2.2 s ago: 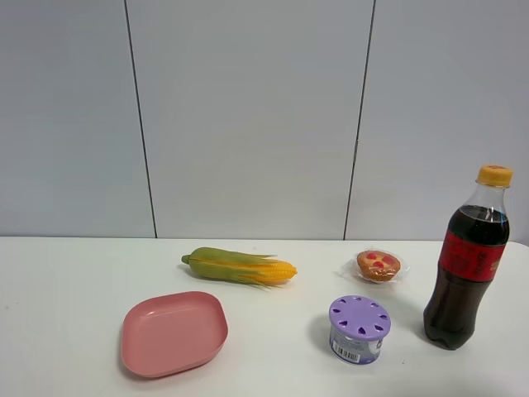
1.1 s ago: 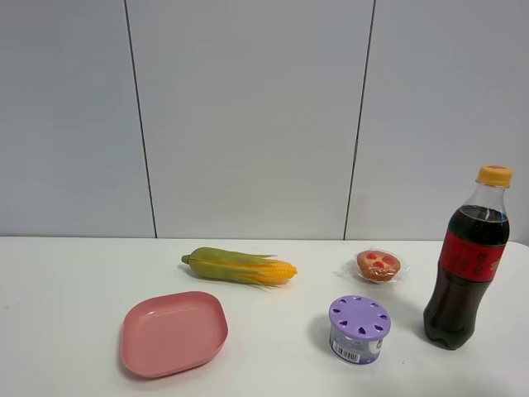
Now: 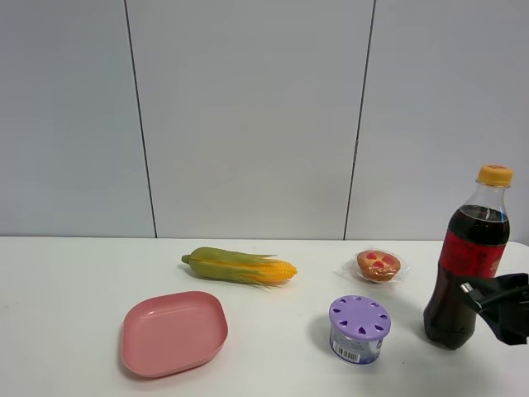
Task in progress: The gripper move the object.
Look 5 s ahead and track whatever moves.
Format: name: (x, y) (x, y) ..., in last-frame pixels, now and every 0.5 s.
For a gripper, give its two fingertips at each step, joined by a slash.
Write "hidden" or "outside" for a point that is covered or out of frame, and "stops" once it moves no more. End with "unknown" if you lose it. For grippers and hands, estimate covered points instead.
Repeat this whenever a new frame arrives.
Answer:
cola bottle with red label and yellow cap: (468, 261) (468, 261) (468, 261) (468, 261) (468, 261) (468, 261) (468, 261) (467, 261) (462, 261) (457, 246) (463, 211)
black robot gripper: (460, 285)/(514, 283) (470, 286)/(522, 285) (480, 276)/(527, 277) (481, 273)/(527, 275) (459, 297)/(506, 297) (443, 268)/(498, 269) (424, 263)/(491, 263) (417, 263)/(488, 263) (419, 260)/(482, 261) (418, 247)/(477, 249) (418, 215)/(484, 217)

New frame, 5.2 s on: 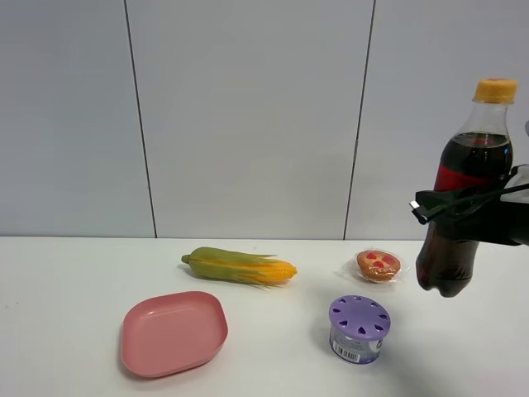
cola bottle with red label and yellow cap: (467, 193) (392, 151) (305, 159) (265, 189) (262, 208) (259, 227) (258, 236) (259, 238) (260, 240) (268, 242) (270, 246)
black robot gripper: (418, 200)/(488, 200) (349, 162)/(409, 161) (268, 172)/(321, 169) (230, 202)/(281, 197) (229, 221)/(278, 215) (227, 240)/(275, 233) (227, 249)/(274, 241) (228, 250)/(275, 243) (228, 252)/(276, 245) (215, 238)/(279, 232) (216, 237)/(282, 230)

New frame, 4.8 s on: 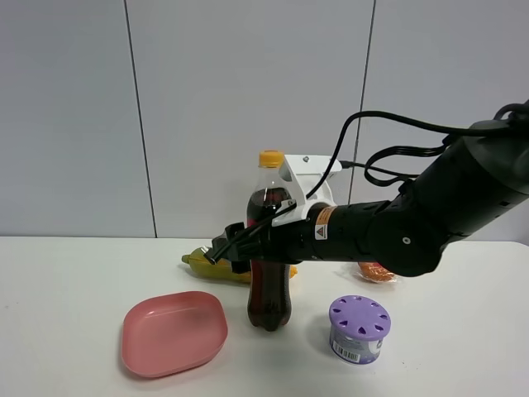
black robot gripper: (215, 244)/(281, 237) (217, 226)/(283, 220) (231, 234)/(293, 232) (241, 214)/(301, 222) (252, 194)/(309, 213) (310, 143)/(373, 160) (422, 130)/(473, 144) (485, 122)/(527, 135) outside outside outside

